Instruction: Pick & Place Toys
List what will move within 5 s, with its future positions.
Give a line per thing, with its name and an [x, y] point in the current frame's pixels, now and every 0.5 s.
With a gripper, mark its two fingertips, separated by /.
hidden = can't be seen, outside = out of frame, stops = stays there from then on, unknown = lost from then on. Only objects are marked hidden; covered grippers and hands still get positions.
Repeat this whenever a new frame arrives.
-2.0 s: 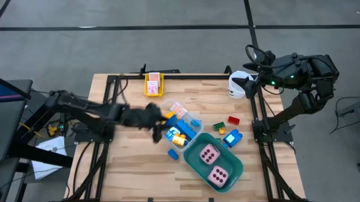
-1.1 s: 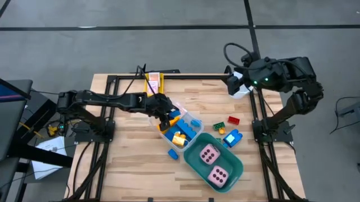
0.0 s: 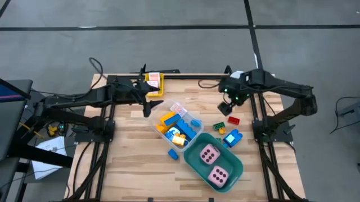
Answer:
red toy brick: [233, 120] [233, 120] [233, 120] [233, 120] [234, 120] [234, 121] [230, 116] [221, 105] [209, 104] [196, 110] [183, 116]
robot's left gripper: [161, 90]/[164, 101] [163, 84]/[167, 94] [165, 83]/[170, 92] [165, 83]/[170, 92] [165, 83]/[170, 92] [165, 83]/[170, 92] [165, 83]/[170, 92] [165, 83]/[170, 92] [163, 86]/[168, 95] [155, 85]/[159, 95] [149, 85]/[154, 95]
robot's right gripper: [223, 109]/[234, 101] [234, 118]/[242, 108] [236, 123]/[242, 113] [234, 124]/[240, 115] [235, 126]/[241, 117] [232, 126]/[237, 117] [234, 124]/[237, 120] [228, 115]/[231, 112] [202, 102]/[203, 99] [178, 119]/[179, 117] [177, 125]/[180, 123]

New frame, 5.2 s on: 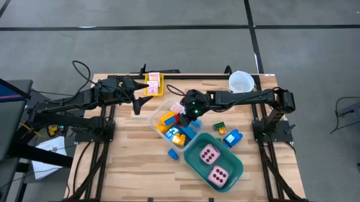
red toy brick: [178, 118] [173, 129] [171, 132] [171, 132] stops
pink card box: [178, 110] [178, 110] [178, 110] [178, 110] [178, 110] [178, 110] [178, 110] [179, 110] [182, 108] [186, 105] [187, 105]
robot's right gripper: [177, 125]/[180, 123] [175, 127]/[180, 122] [180, 87]/[186, 85] [186, 84]/[186, 84] [182, 104]/[182, 104] [182, 110]/[182, 110] [182, 111]/[182, 111] [183, 112]/[183, 112] [187, 109]/[187, 109] [192, 104]/[192, 104] [194, 103]/[197, 102]

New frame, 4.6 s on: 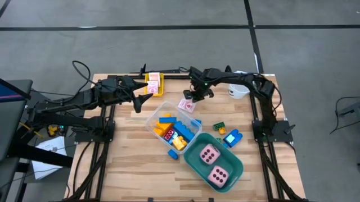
pink card box: [187, 105] [187, 105] [187, 105] [187, 105] [187, 105] [188, 104] [189, 103] [188, 96] [186, 85] stops
robot's left gripper: [148, 84]/[153, 93] [148, 84]/[153, 93] [149, 84]/[153, 93] [149, 85]/[154, 94] [149, 86]/[154, 94] [149, 86]/[154, 93] [149, 86]/[154, 93] [149, 84]/[154, 91] [166, 86]/[172, 89] [180, 84]/[185, 85] [184, 85]/[184, 86]
robot's right gripper: [193, 103]/[193, 103] [193, 106]/[198, 103] [188, 108]/[197, 99] [187, 110]/[195, 102] [187, 111]/[194, 102] [188, 112]/[193, 102] [189, 111]/[194, 103] [189, 101]/[195, 94] [185, 90]/[192, 82] stops

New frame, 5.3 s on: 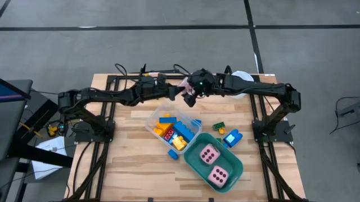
pink card box: [186, 85] [156, 81] [155, 82] [154, 83] [153, 84] stops
robot's left gripper: [184, 86]/[185, 87] [156, 80]/[157, 81] [149, 82]/[149, 83] [151, 83]/[152, 84] [151, 82]/[151, 84] [148, 73]/[151, 80] [145, 65]/[148, 72] [146, 70]/[147, 77] [151, 74]/[153, 81] [158, 76]/[159, 83] [158, 77]/[159, 83]
robot's right gripper: [182, 94]/[191, 83] [197, 82]/[206, 73] [203, 77]/[213, 69] [202, 81]/[212, 73] [203, 79]/[213, 71] [203, 79]/[213, 71] [212, 91]/[223, 83] [227, 121]/[232, 109] [238, 135]/[237, 124] [234, 141]/[231, 130] [234, 143]/[230, 133]

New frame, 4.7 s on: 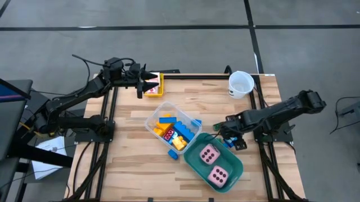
light turquoise block: [230, 139] [230, 139] hidden hidden hidden [199, 82] [188, 84] [178, 87] [176, 91] [176, 97] [174, 107]
robot's left gripper: [158, 77]/[159, 84] [158, 77]/[159, 83] [158, 77]/[159, 84] [158, 77]/[159, 84] [160, 80]/[161, 86] [172, 80]/[173, 85] [177, 82]/[178, 86] [177, 87]/[179, 89] [178, 89]/[178, 89] [176, 93]/[177, 94] [169, 123]/[169, 124]
robot's right gripper: [233, 142]/[230, 132] [230, 143]/[227, 134] [228, 142]/[227, 136] [230, 140]/[229, 135] [217, 109]/[218, 104] [192, 81]/[193, 76] [179, 90]/[180, 84] [177, 91]/[177, 85] [176, 92]/[176, 86] [177, 92]/[179, 80] [198, 69]/[203, 59]

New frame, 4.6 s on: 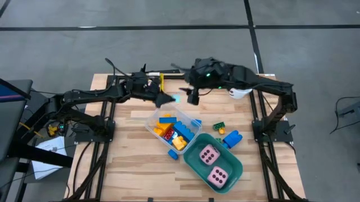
light turquoise block: [176, 98] [174, 110] [171, 121] [169, 133] stops
small blue block: [173, 154] [173, 154] [173, 154] [173, 154] [173, 154] [173, 154] [169, 156] [162, 158] [156, 161] stops
robot's left gripper: [175, 98]/[176, 99] [168, 125]/[168, 126] [168, 125]/[168, 127] [169, 123]/[169, 129] [148, 164]/[146, 167] [157, 171]/[158, 179] [174, 156]/[176, 158] [170, 154]/[171, 155] [152, 160]/[153, 162] [150, 156]/[155, 168] [152, 156]/[158, 169]
robot's right gripper: [180, 88]/[183, 76] [200, 67]/[206, 58] [200, 69]/[205, 59] [200, 69]/[205, 59] [206, 72]/[211, 62] [216, 64]/[222, 54] [223, 61]/[229, 50] stops

